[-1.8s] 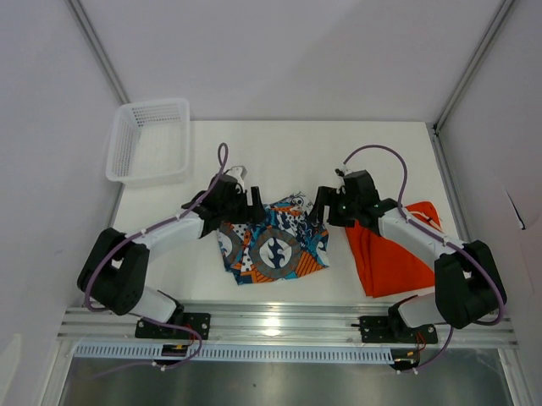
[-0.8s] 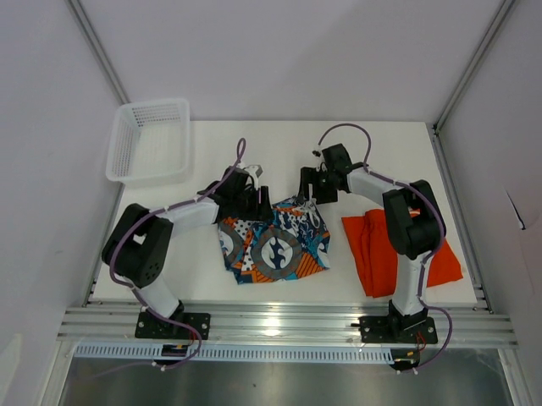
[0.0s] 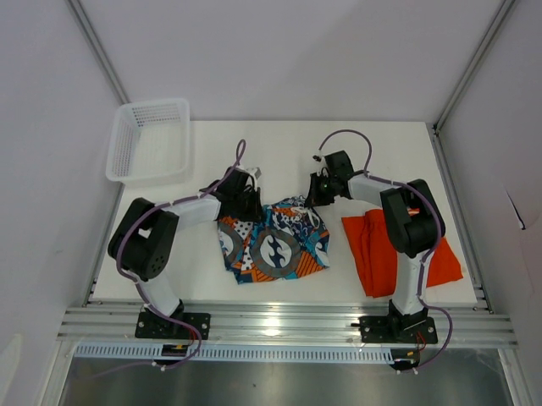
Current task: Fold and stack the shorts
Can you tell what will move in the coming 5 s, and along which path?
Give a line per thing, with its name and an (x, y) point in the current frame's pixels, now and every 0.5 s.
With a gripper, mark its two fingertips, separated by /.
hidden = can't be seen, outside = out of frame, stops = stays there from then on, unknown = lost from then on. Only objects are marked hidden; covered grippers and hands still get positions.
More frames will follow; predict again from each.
robot's left gripper: (265, 220)/(265, 220) (263, 219)/(263, 219) (252, 221)/(252, 221) (247, 219)/(248, 219) (246, 216)/(251, 216) (245, 218)/(249, 217) (244, 219)/(248, 218) (233, 213)/(253, 209) (214, 236)/(239, 228) (220, 243)/(245, 237) (220, 241)/(246, 235)
robot's right gripper: (305, 206)/(305, 206) (306, 205)/(306, 205) (307, 205)/(307, 205) (307, 204)/(310, 204) (307, 204)/(321, 208) (303, 230)/(306, 230) (306, 257)/(306, 257) (293, 226)/(313, 225) (300, 226)/(324, 218) (302, 229)/(326, 221) (301, 226)/(316, 221)

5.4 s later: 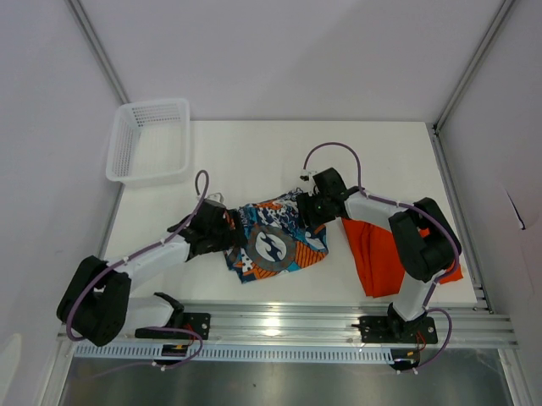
colorful patterned shorts: (274, 237) (274, 235) (276, 234) (281, 232) (297, 228) (323, 224) (376, 228) (397, 239) (400, 243) stops
robot's left gripper: (220, 246)/(246, 240) (223, 242)/(246, 237) (236, 237)/(245, 235) (249, 231)/(249, 231) (264, 222)/(264, 222) (297, 219)/(297, 219) (344, 235)/(344, 235) (369, 242)/(369, 242) (372, 249)/(372, 249) (373, 250)/(374, 250) (353, 251)/(377, 257)
robot's right gripper: (300, 226)/(314, 221) (300, 226)/(311, 222) (302, 226)/(307, 225) (305, 225)/(305, 225) (314, 217)/(314, 217) (343, 210)/(343, 210) (403, 211)/(403, 211) (428, 227)/(428, 227) (427, 227)/(427, 227) (431, 228)/(431, 228) (437, 209)/(455, 229)

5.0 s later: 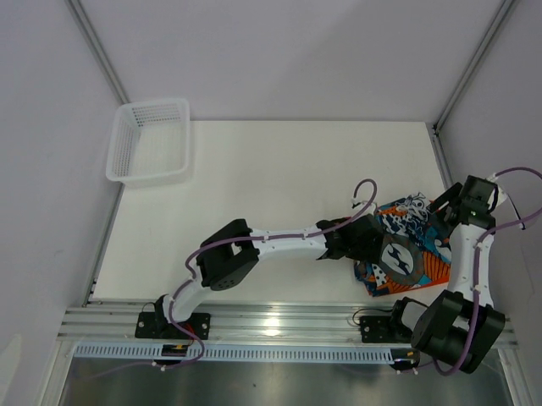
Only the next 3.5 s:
robot's left gripper: (355, 251)/(379, 256) (357, 235)/(381, 240) (385, 241)/(392, 243) (363, 242)/(363, 242) (359, 234)/(371, 236) (299, 211)/(321, 213) (211, 220)/(237, 217) (198, 240)/(226, 236)
robot's right gripper: (435, 211)/(454, 230) (414, 192)/(428, 208) (392, 210)/(393, 211) (390, 218)/(390, 218) (393, 193)/(402, 206) (354, 179)/(376, 184) (312, 229)/(337, 224) (309, 234)/(334, 226)

